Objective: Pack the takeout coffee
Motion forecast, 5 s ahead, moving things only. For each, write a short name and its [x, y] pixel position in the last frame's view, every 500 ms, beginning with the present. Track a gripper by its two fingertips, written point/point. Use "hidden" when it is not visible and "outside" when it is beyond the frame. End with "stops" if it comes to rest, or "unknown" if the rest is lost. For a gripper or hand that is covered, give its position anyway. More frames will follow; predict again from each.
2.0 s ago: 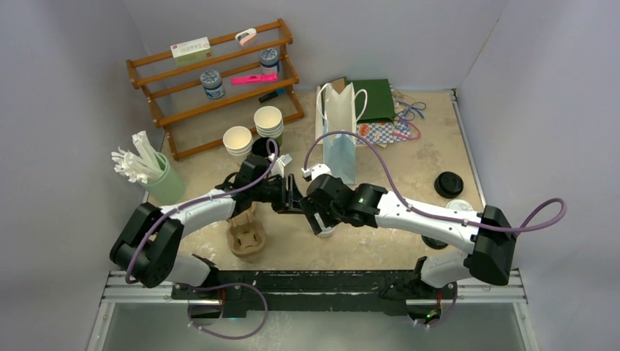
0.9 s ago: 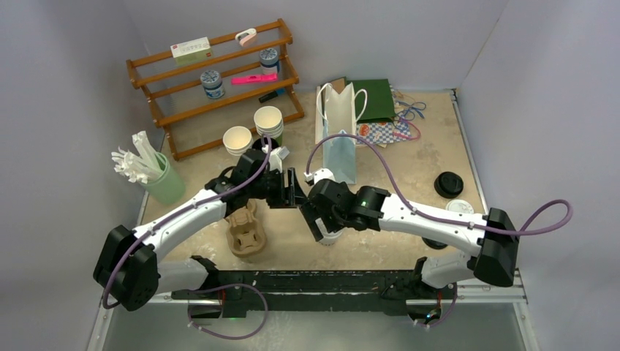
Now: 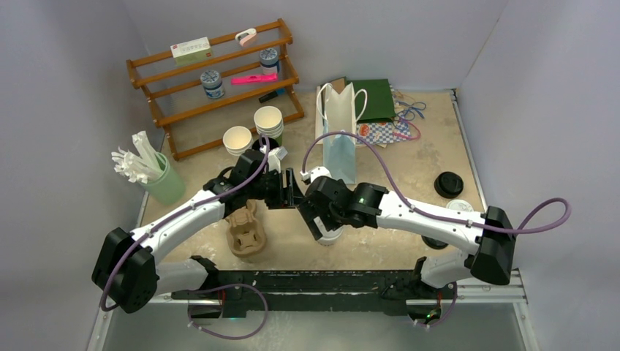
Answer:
white lidded coffee cup: [328, 231] [328, 231] [328, 231] [328, 228] [327, 222] [338, 224] [345, 202] [353, 155] [346, 126] [337, 131] [331, 148]
light blue paper bag: [339, 137] [339, 137] [339, 137] [339, 137] [339, 137] [339, 137] [339, 137] [339, 137] [330, 148] [312, 171] [306, 185]
left gripper: [304, 205]/[304, 197] [305, 205]/[304, 197] [305, 206]/[304, 198] [306, 199]/[306, 193] [307, 183]/[307, 178] [314, 165]/[314, 159] [328, 130]/[330, 124] [326, 114]/[328, 109] [319, 120]/[321, 116] [317, 142]/[318, 138] [314, 150]/[315, 147]
right gripper: [317, 239]/[335, 227] [317, 241]/[336, 227] [318, 242]/[337, 228] [320, 240]/[337, 227] [324, 235]/[339, 222] [329, 238]/[345, 225] [343, 222]/[360, 211] [355, 186]/[371, 174] [342, 161]/[359, 151] [336, 161]/[352, 151] [332, 172]/[348, 162]

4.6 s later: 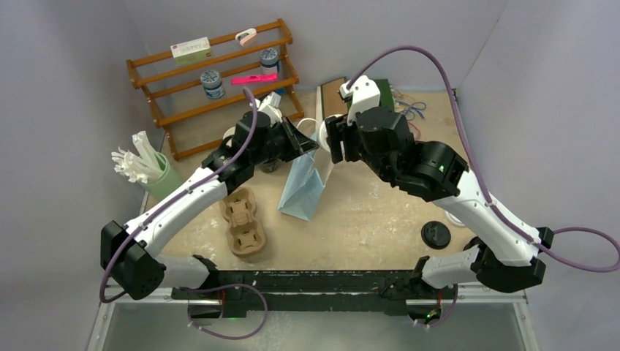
white lidded coffee cup: [335, 135] [330, 153] [324, 171] [332, 185] [346, 197] [359, 210] stops
light blue paper bag: [307, 177] [305, 187] [303, 197] [299, 196] [297, 194] [296, 192] stops
left gripper: [317, 148]/[318, 144] [313, 151]/[314, 147] [308, 154]/[309, 150] [301, 158]/[302, 154] [294, 161]/[295, 158] [287, 165]/[288, 161] [287, 164]/[287, 160] [287, 163]/[288, 158] [288, 161]/[289, 156] stops
right gripper: [335, 163]/[352, 153] [331, 175]/[347, 166] [328, 187]/[342, 178] [333, 196]/[349, 189] [343, 206]/[360, 200] [353, 215]/[371, 211] [354, 215]/[372, 212] [351, 213]/[371, 210] [348, 211]/[369, 209] [346, 209]/[367, 207] [343, 206]/[365, 206]

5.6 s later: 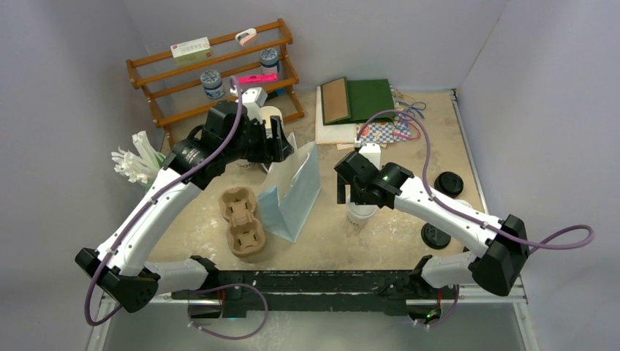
white lidded coffee cup: [361, 211] [365, 212] [369, 212] [373, 212] [377, 212] [381, 212] [385, 212] [388, 212] [392, 212] [396, 213] [400, 213]
light blue paper bag: [291, 192] [292, 191] [292, 190] [293, 189] [294, 188] [295, 186] [296, 185] [297, 184] stops
right gripper: [340, 204]/[362, 204] [344, 203]/[366, 203] [348, 203]/[369, 203] [352, 203]/[372, 202] [356, 203]/[376, 202] [360, 202]/[379, 202] [364, 202]/[382, 201] [368, 202]/[386, 201] [372, 202]/[389, 200] [376, 201]/[392, 200] [380, 201]/[396, 200]

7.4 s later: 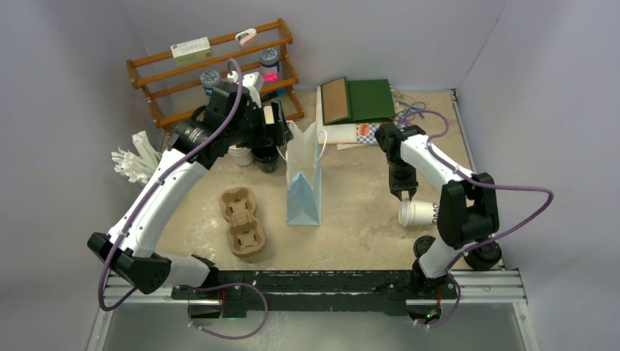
white lidded coffee cup: [419, 213] [419, 208] [420, 212] [420, 214] [417, 211] [411, 192] [407, 166] [401, 168] stops
left gripper: [292, 140]/[293, 134] [292, 140]/[293, 134] [300, 131]/[303, 124] [313, 130]/[317, 124] [330, 132]/[336, 125] [358, 152]/[362, 146] [374, 184]/[369, 149] [382, 189]/[389, 152] [386, 190]/[396, 156] stops
right gripper: [399, 200]/[412, 198] [382, 189]/[389, 190] [410, 183]/[441, 201] [416, 191]/[429, 219] [412, 193]/[423, 221] [408, 176]/[417, 205] [407, 150]/[415, 183] [403, 152]/[411, 186] stops

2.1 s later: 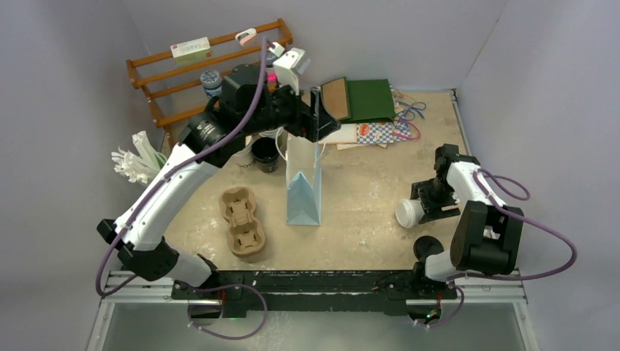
white lidded coffee cup: [417, 210] [410, 186] [406, 165] [401, 168] [401, 168] [400, 168] [400, 168] [398, 167] [390, 163] [383, 160] [376, 156]
left gripper: [334, 132]/[340, 125] [365, 158]/[369, 152] [376, 186]/[372, 149] [383, 189]/[391, 153] [386, 190]/[396, 156] [386, 188]/[394, 155] [386, 188]/[395, 155] [384, 187]/[392, 154] [376, 185]/[382, 150] [369, 183]/[373, 146] [362, 181]/[363, 143]
right gripper: [412, 194]/[421, 222] [407, 170]/[416, 200] [406, 149]/[414, 183] [403, 152]/[411, 186] [403, 152]/[411, 186] [402, 152]/[410, 186] [402, 152]/[410, 186] [401, 149]/[409, 182] [398, 140]/[407, 171] [395, 130]/[405, 160] [392, 121]/[402, 149]

